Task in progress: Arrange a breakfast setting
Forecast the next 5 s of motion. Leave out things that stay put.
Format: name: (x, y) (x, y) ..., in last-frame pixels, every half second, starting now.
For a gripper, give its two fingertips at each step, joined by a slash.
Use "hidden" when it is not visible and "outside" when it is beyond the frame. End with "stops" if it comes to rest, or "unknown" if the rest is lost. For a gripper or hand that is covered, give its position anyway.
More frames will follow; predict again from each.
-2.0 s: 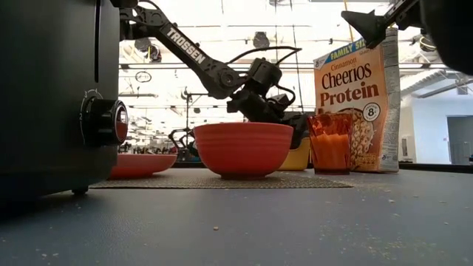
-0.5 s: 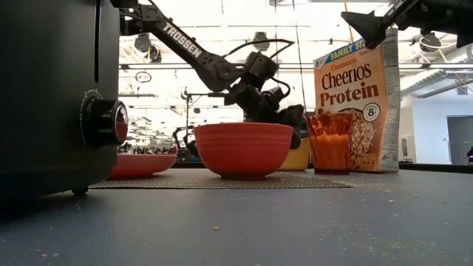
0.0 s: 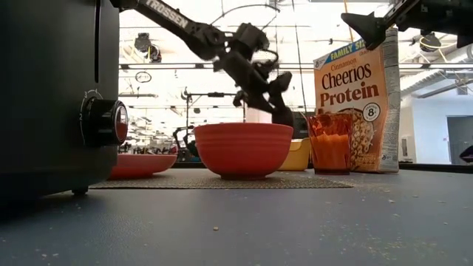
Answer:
dark red round fruit: (282, 119) (275, 93) (268, 54) (262, 25) (254, 27) (253, 26) (251, 24) stops
robot's left gripper: (281, 108)/(290, 105) (273, 82)/(280, 75) (266, 50)/(270, 36) (263, 28)/(264, 9) (256, 31)/(259, 12) (254, 32)/(258, 13) (248, 32)/(255, 14) stops
robot's right gripper: outside/(342, 17) outside/(337, 24) outside/(328, 11) outside outside outside (291, 2)/outside (269, 26)/outside (255, 36)/outside (254, 36)/(257, 8) (255, 34)/(257, 10)

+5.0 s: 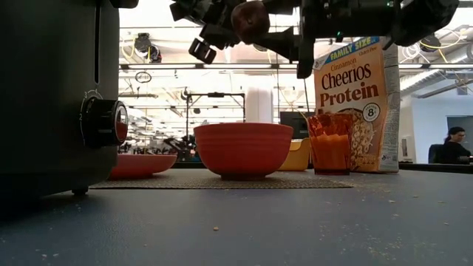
dark red round fruit: (251, 22) (251, 26) (251, 36) (251, 54) (251, 61) stops
robot's left gripper: (249, 32)/(257, 15) (248, 50)/(261, 24) (242, 66)/(252, 42) (228, 51)/(235, 35) (238, 37)/(240, 22) (241, 29)/(243, 13) (243, 37)/(247, 15) (252, 49)/(256, 29) (247, 55)/(249, 37) (247, 55)/(250, 39) (248, 52)/(249, 42)
robot's right gripper: (255, 34)/(257, 10) (255, 37)/(257, 15) (255, 36)/(257, 28) (255, 49)/(258, 52) (254, 49)/(259, 60) stops

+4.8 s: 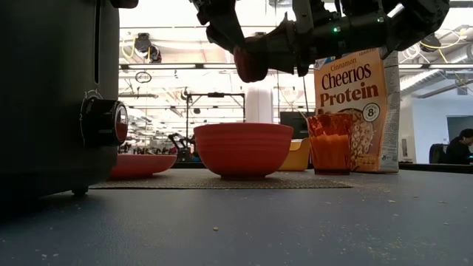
dark red round fruit: (251, 59) (251, 59) (242, 66) (206, 68) (176, 110) (156, 142) (153, 147) (151, 151) stops
robot's left gripper: (248, 53)/(250, 41) (248, 52)/(249, 42) (244, 56)/(246, 46) (207, 58)/(207, 49) (179, 100)/(181, 94) (160, 131)/(165, 128) (153, 146)/(158, 144) (154, 147)/(160, 144) (153, 147)/(159, 144) stops

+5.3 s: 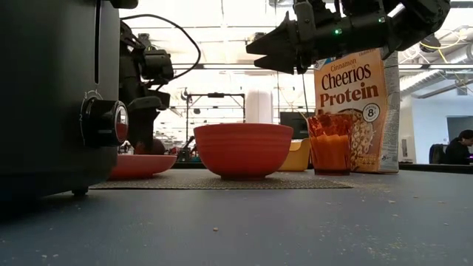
robot's left gripper: (150, 149)/(161, 144) (153, 133)/(164, 126) (185, 103)/(199, 86) (197, 92)/(208, 71) (199, 89)/(208, 66) (199, 89)/(208, 67) (199, 89)/(208, 67) (199, 89)/(208, 67) (199, 88)/(208, 66) stops
robot's right gripper: (252, 46)/(260, 61) (252, 46)/(260, 61) (254, 38)/(257, 56) (288, 5)/(281, 37) outside outside outside outside outside stops

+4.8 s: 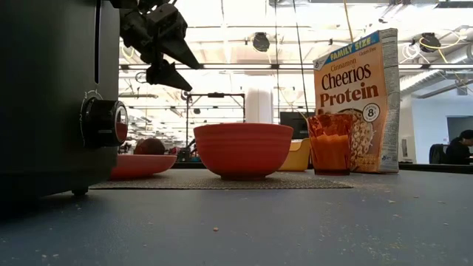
wooden spoon: hidden hidden hidden hidden hidden hidden hidden (372, 61) (327, 86) (303, 117) (296, 137)
robot's right gripper: outside outside outside outside outside outside outside (465, 2)/(466, 5) (363, 76)/(364, 78) (322, 116)/(324, 117) (318, 139)/(320, 140)

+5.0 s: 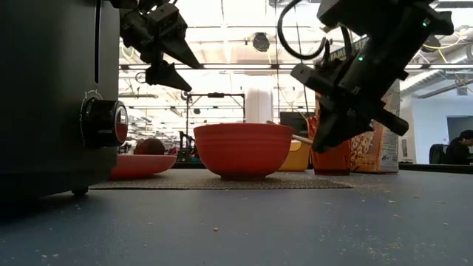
wooden spoon: (296, 137) (297, 159) (297, 171) (297, 174) (297, 174) (295, 174) stops
robot's right gripper: (318, 139)/(320, 140) (319, 160)/(321, 160) (319, 169)/(323, 171) (315, 168)/(321, 170) (307, 164)/(320, 169) (307, 164)/(319, 169) (309, 164)/(320, 170) (314, 160)/(325, 167) (312, 156)/(322, 163) (311, 156)/(320, 162) (312, 122)/(317, 131)

